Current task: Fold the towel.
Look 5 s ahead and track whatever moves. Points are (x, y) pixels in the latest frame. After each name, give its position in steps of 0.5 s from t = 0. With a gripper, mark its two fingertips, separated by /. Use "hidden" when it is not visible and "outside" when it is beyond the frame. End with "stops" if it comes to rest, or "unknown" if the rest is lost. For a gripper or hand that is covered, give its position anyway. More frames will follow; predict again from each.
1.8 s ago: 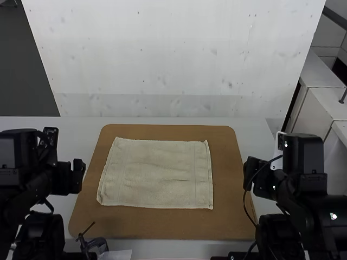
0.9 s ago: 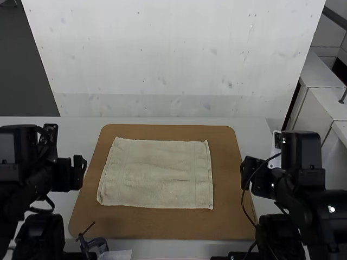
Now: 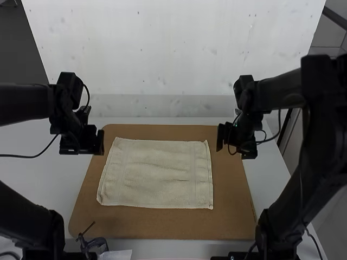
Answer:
beige towel: (158, 174) (158, 174) (158, 174) (158, 174) (158, 174) (158, 174) (158, 175) (158, 168) (160, 156) (163, 158) (164, 165)
left gripper: (75, 153)/(101, 154) (80, 149)/(105, 151) (85, 147)/(109, 149) (91, 146)/(114, 147) (98, 145)/(120, 146) (104, 145)/(122, 146) (112, 146)/(120, 146) (115, 138)/(118, 138) (114, 130)/(117, 130) (113, 145)/(116, 145) (111, 161)/(114, 161)
right gripper: (217, 151)/(243, 155) (206, 149)/(230, 152) (200, 148)/(219, 149) (201, 148)/(214, 149) (202, 149)/(209, 149) (203, 149)/(206, 149) (203, 150)/(206, 150) (203, 139)/(206, 139) (203, 123)/(206, 123) (206, 132)/(209, 132) (211, 150)/(214, 150)

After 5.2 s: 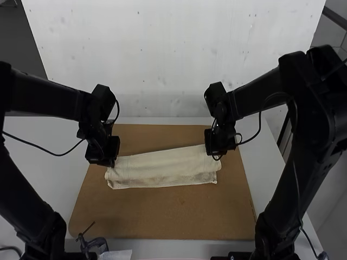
beige towel: (164, 168) (164, 170) (164, 171) (164, 171) (164, 170) (164, 172) (163, 173) (163, 173) (170, 171) (200, 165) (203, 162)
left gripper: (111, 167)/(113, 167) (109, 171)/(112, 171) (108, 174)/(111, 174) (110, 170)/(113, 170) (112, 168)/(114, 168) (105, 163)/(115, 162) (90, 151)/(116, 150) (88, 153)/(114, 152) (86, 155)/(112, 153) stops
right gripper: (213, 157)/(216, 157) (214, 160)/(217, 160) (214, 162)/(217, 162) (212, 161)/(215, 161) (210, 162)/(213, 162) (210, 164)/(218, 164) (209, 165)/(224, 166) (210, 168)/(218, 169) (219, 167)/(223, 167) (248, 161)/(252, 162) (228, 156)/(232, 156)

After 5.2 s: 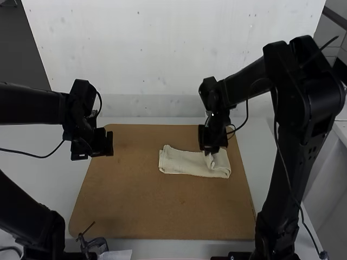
beige towel: (197, 162) (192, 162) (187, 161) (184, 161) stops
left gripper: (86, 157)/(112, 155) (84, 158)/(110, 156) (82, 160)/(108, 157) (81, 161)/(108, 158) (82, 161)/(108, 159) (82, 162)/(108, 159) (81, 160)/(107, 157) (80, 155)/(107, 152) (76, 142)/(104, 140) (66, 131)/(96, 129) (50, 134)/(81, 128)
right gripper: (207, 154)/(210, 154) (191, 151)/(195, 151) (176, 149)/(180, 149) (168, 148)/(173, 148) (168, 154)/(172, 153) (160, 161)/(164, 160) (170, 134)/(184, 135) (199, 124)/(223, 127) (238, 140)/(267, 144) (251, 144)/(281, 150) (252, 147)/(282, 153)

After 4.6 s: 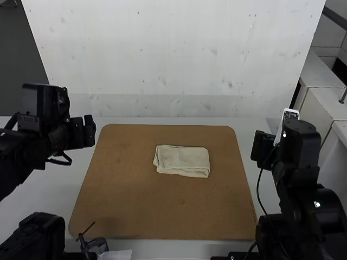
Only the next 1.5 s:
left gripper: (64, 131)/(95, 128) (46, 135)/(78, 128) (46, 155)/(79, 152) (53, 166)/(85, 165)
right gripper: (253, 145)/(283, 151) (251, 148)/(282, 154) (251, 157)/(283, 162) (247, 168)/(279, 172)

